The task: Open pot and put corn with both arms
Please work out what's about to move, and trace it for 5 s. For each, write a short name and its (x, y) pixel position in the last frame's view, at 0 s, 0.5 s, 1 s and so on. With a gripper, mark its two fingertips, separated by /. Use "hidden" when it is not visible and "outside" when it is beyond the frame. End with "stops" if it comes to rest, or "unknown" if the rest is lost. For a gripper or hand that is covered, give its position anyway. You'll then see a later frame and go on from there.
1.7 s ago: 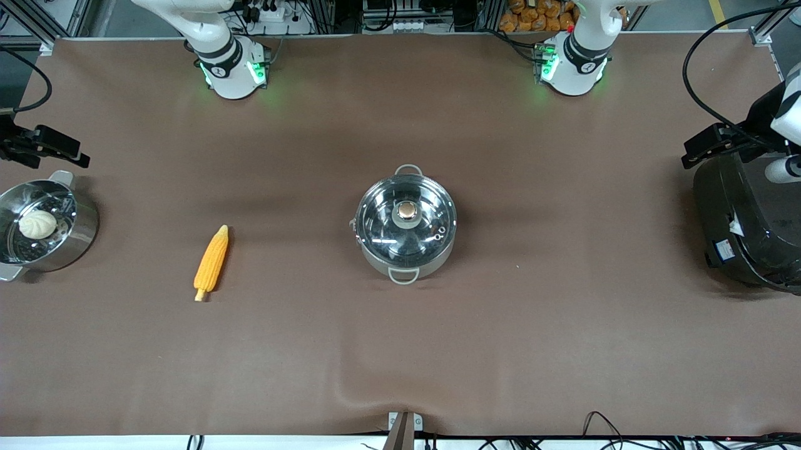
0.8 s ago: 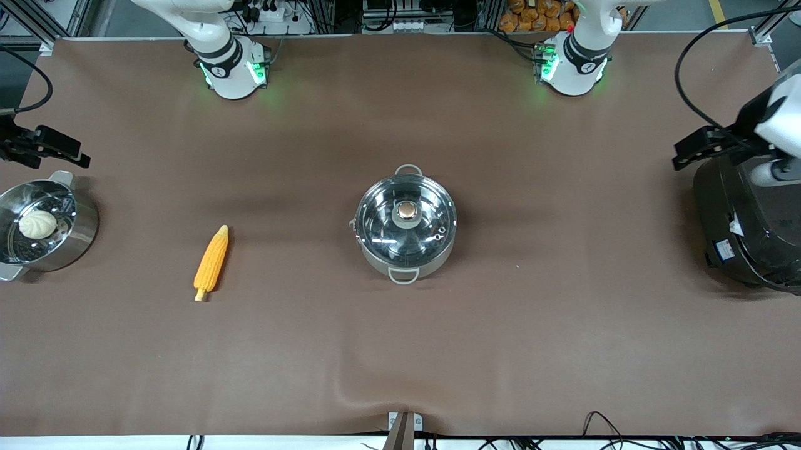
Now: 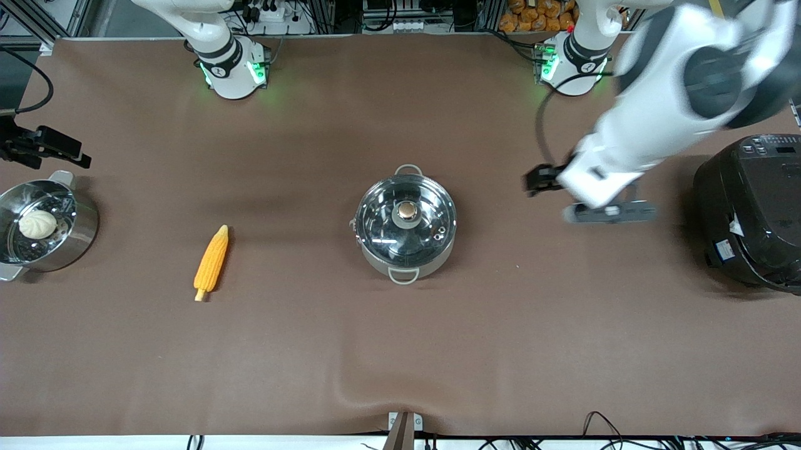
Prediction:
glass pot lid: (405, 219) (405, 219) (405, 219) (405, 219) (405, 219) (405, 219) (405, 219) (408, 218) (437, 216) (509, 219) (584, 228)
robot's left gripper: (528, 194)/(573, 192) (440, 208)/(481, 200) (396, 216)/(432, 207) (393, 220)/(425, 212) (395, 220)/(425, 213) (395, 218)/(421, 212) (397, 218)/(417, 213) (397, 217)/(417, 213) (416, 206)/(436, 201) (501, 216)/(524, 212) (589, 228)/(612, 228)
robot's right gripper: (41, 165)/(87, 164) (41, 165)/(88, 164) (42, 165)/(88, 164) (45, 166)/(90, 166) (69, 183)/(112, 182) (115, 231)/(155, 229) (154, 260)/(189, 259) (197, 258)/(229, 262) (200, 257)/(230, 262) (202, 261)/(218, 263) (205, 261)/(220, 263)

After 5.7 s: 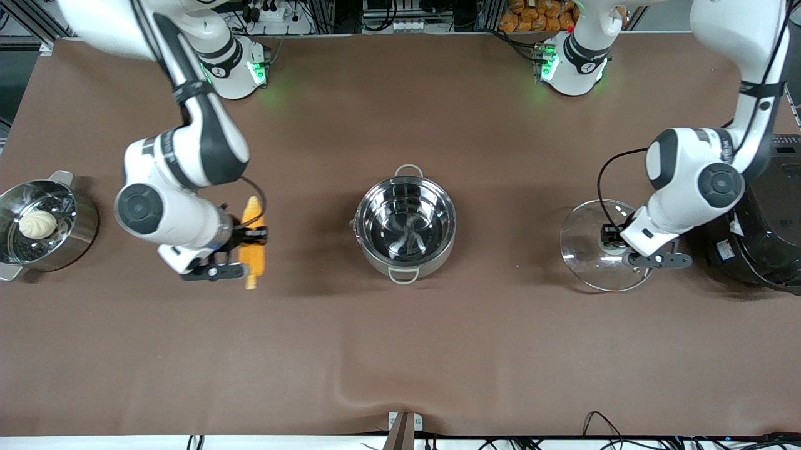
yellow corn cob: (252, 241) (321, 233) (383, 226) (394, 230) (402, 229) stops
robot's left gripper: (607, 243)/(626, 244) (600, 243)/(618, 244) (602, 245)/(623, 245) (633, 247)/(671, 246) (693, 222)/(743, 219) (709, 197)/(764, 194) (716, 189)/(772, 185) (725, 175)/(783, 172) (729, 155)/(788, 150) (711, 137)/(768, 135) (695, 152)/(749, 151)
robot's right gripper: (249, 241)/(265, 240) (337, 221)/(353, 220) (377, 224)/(392, 224) (388, 228)/(402, 229) (397, 226)/(411, 228) (399, 228)/(414, 229) (399, 228)/(416, 229) (388, 229)/(423, 231) (337, 244)/(374, 247) (251, 244)/(290, 242) (151, 221)/(193, 216)

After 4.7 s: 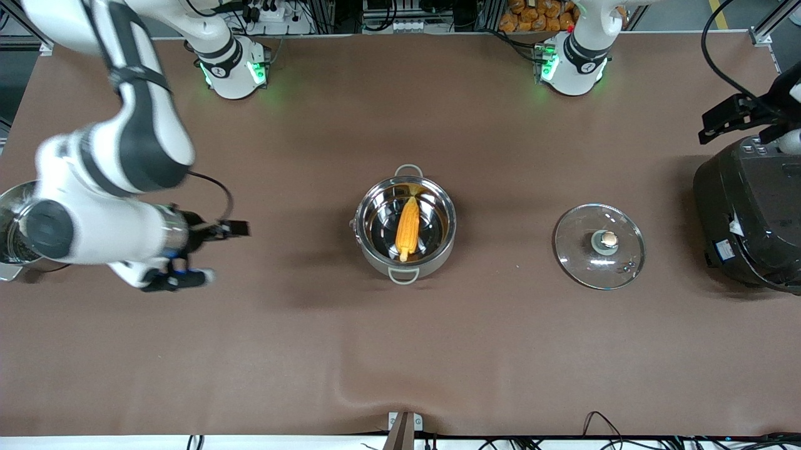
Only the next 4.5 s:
robot's left gripper: (703, 140)/(759, 139) (687, 161)/(741, 160) (671, 162)/(723, 159) (672, 160)/(724, 157) (675, 159)/(727, 155) (677, 158)/(729, 155) (682, 155)/(734, 152) stops
robot's right gripper: (206, 236)/(245, 230) (114, 205)/(160, 200) (46, 152)/(98, 146) (45, 142)/(97, 139) (42, 141)/(94, 139) (42, 141)/(94, 139) (42, 141)/(94, 139) (41, 141)/(94, 139) (41, 141)/(93, 139) (41, 147)/(92, 146)

